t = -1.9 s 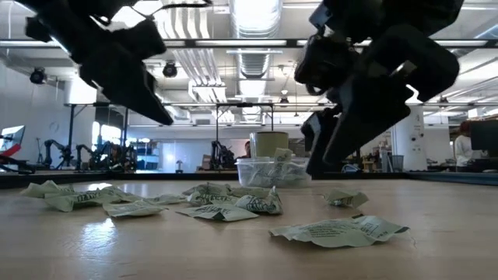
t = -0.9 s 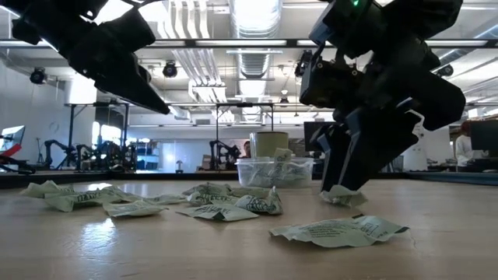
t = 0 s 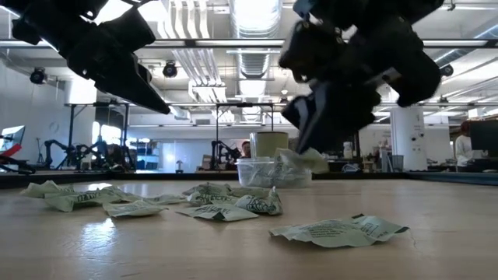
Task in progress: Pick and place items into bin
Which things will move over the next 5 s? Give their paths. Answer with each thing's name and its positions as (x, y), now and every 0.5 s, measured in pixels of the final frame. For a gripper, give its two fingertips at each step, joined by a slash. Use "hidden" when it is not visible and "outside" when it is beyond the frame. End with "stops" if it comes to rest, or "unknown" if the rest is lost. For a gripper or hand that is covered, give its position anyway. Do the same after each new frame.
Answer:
pale green snack packet: (303, 160) (291, 156) (279, 152) (279, 159) (280, 166) stops
pale green snack packet: (121, 194) (121, 194) (121, 194) (121, 194) (121, 194) (122, 194) (124, 194) (127, 191) (134, 188) (178, 158) (240, 79)
pale green snack packet: (44, 190) (44, 190) (44, 190) (44, 190) (44, 190) (44, 190) (44, 190) (45, 190) (52, 190) stops
pale green snack packet: (59, 189) (59, 189) (59, 189) (59, 189) (59, 189) (61, 189) (65, 188) (69, 187) (73, 187) stops
robot's left gripper: (168, 110)/(164, 108) (168, 111)/(164, 109) (165, 115)/(161, 114) (165, 115)/(161, 114) (165, 116)/(160, 114) (137, 142)/(123, 137) (120, 194)/(103, 194) (127, 196)/(113, 197) (126, 195)/(125, 195) (175, 160)/(175, 160) (234, 84)/(235, 84)
robot's right gripper: (299, 161)/(297, 161) (255, 123)/(256, 122) (276, 141)/(277, 140) (281, 145)/(283, 143) (284, 126)/(288, 122) (301, 92)/(299, 92) (320, 86)/(316, 86) stops

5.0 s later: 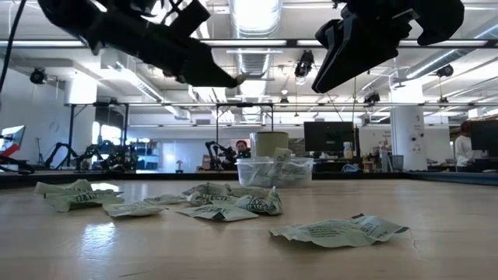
pale green snack packet: (240, 79) (256, 94) (261, 132) (265, 166) (265, 170) (265, 170) (265, 170) (265, 170) (265, 170) hidden (265, 170)
pale green snack packet: (249, 193) (249, 193) (249, 193) (249, 193) (249, 193) (249, 193) (249, 193) (248, 193) (248, 193) (244, 179) (255, 125)
robot's left gripper: (234, 84)/(235, 84) (252, 98)/(252, 98) (268, 138)/(269, 139) (265, 134)/(271, 137) (242, 123)/(245, 127) (203, 133)/(200, 137) (192, 139)/(187, 144) (191, 137)/(187, 141) (192, 136)/(187, 140) (190, 138)/(184, 142) (158, 155)/(149, 160)
robot's right gripper: (320, 90)/(317, 90) (320, 94)/(317, 93) (321, 94)/(318, 94) (321, 95)/(318, 94) (321, 106)/(318, 106) (285, 104)/(282, 105) (263, 152)/(261, 150) (259, 171)/(258, 168) (258, 195)/(257, 190) (257, 187)/(257, 187) (266, 118)/(266, 118)

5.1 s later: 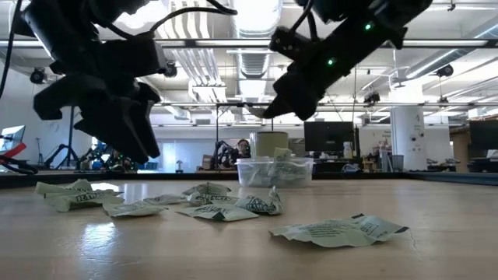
pale green snack packet: (258, 112) (269, 144) (272, 159) (272, 170) stops
pale green snack packet: (100, 194) (100, 194) (100, 194) (100, 194) (101, 192) (107, 191) (154, 158) (225, 101) (251, 115) (261, 146) (262, 167)
robot's left gripper: (156, 155)/(146, 160) (155, 151)/(145, 156) (153, 153)/(142, 157) (103, 170)/(82, 169) (103, 185)/(82, 188) (101, 195)/(86, 199) (117, 174)/(117, 174) (230, 93)/(230, 93) (255, 105)/(255, 105) (264, 139)/(264, 139) (259, 146)/(261, 148)
robot's right gripper: (267, 116)/(268, 115) (280, 142)/(281, 142) (278, 140)/(282, 136) (286, 77)/(286, 80) (301, 80)/(297, 82) (301, 80)/(298, 81) (301, 80)/(298, 81) (300, 80)/(298, 81) (301, 80)/(299, 82) stops

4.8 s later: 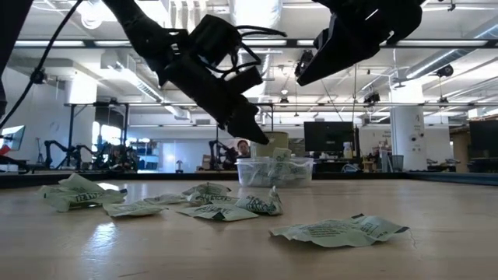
pale green snack packet: (57, 192) (57, 192) (57, 192) (57, 192) (56, 192) (56, 192) (95, 172) (187, 126) (245, 110) (258, 150) (256, 160)
robot's left gripper: (265, 142)/(265, 142) (255, 136)/(259, 140) (198, 125)/(196, 125) (119, 155)/(110, 156) (93, 171)/(82, 172) (79, 194)/(67, 198) (75, 196)/(75, 196) (203, 116)/(203, 116) (251, 111)/(251, 111) (265, 142)/(265, 142) (257, 148)/(262, 151)
robot's right gripper: (303, 82)/(301, 83) (303, 82)/(301, 83) (306, 105)/(303, 106) (297, 124)/(294, 124) stops

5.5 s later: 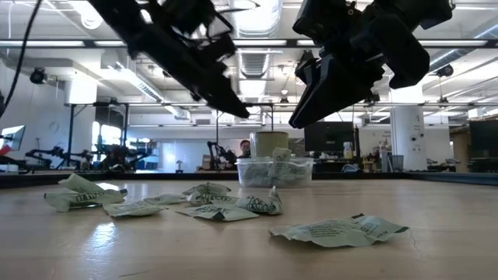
pale green snack packet: (339, 232) (339, 232) (339, 232) (339, 232) (331, 228) (324, 225) (313, 205) (283, 125) (283, 109) (288, 136) (288, 154)
robot's left gripper: (244, 116)/(248, 117) (180, 109)/(171, 105) (160, 102)/(144, 97) (162, 100)/(146, 95) (161, 101)/(146, 96) (163, 99)/(147, 94) (163, 98)/(148, 92) (162, 102)/(146, 97) (163, 99)/(147, 94) (163, 99)/(148, 94) (167, 93)/(152, 86)
robot's right gripper: (297, 124)/(294, 124) (287, 142)/(281, 144) (342, 120)/(329, 127) (360, 156)/(340, 158) (380, 214)/(335, 207) (365, 233)/(338, 224) (348, 213)/(344, 212) (301, 115)/(301, 115) (294, 108)/(295, 108) (295, 139)/(295, 139) (298, 144)/(298, 143)

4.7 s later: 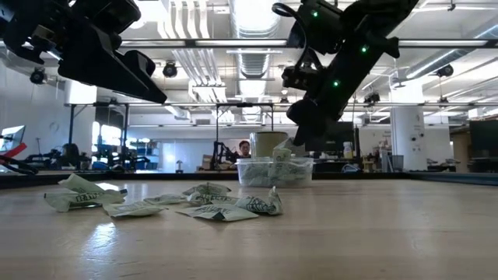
pale green snack packet: (290, 147) (287, 158) stops
pale green snack packet: (82, 185) (82, 185) (82, 185) (82, 185) (82, 185) (82, 185) (86, 184) (97, 182) (103, 183) (104, 185) (106, 187)
robot's left gripper: (164, 98)/(148, 93) (167, 93)/(152, 87) (161, 103)/(145, 98) (122, 162)/(96, 156) (106, 169)/(77, 167) (99, 170)/(68, 172) (94, 194)/(67, 202) (95, 187)/(77, 191) (106, 180)/(91, 185) (103, 179)/(86, 183) (101, 176)/(82, 179)
robot's right gripper: (297, 143)/(298, 143) (296, 145)/(299, 142) (292, 123)/(296, 120) (309, 103)/(307, 103) (312, 107)/(309, 107) (311, 107)/(310, 107) (311, 107)/(309, 107) (311, 108)/(310, 108) (310, 108)/(309, 108) (310, 109)/(308, 110) (312, 112)/(310, 113)

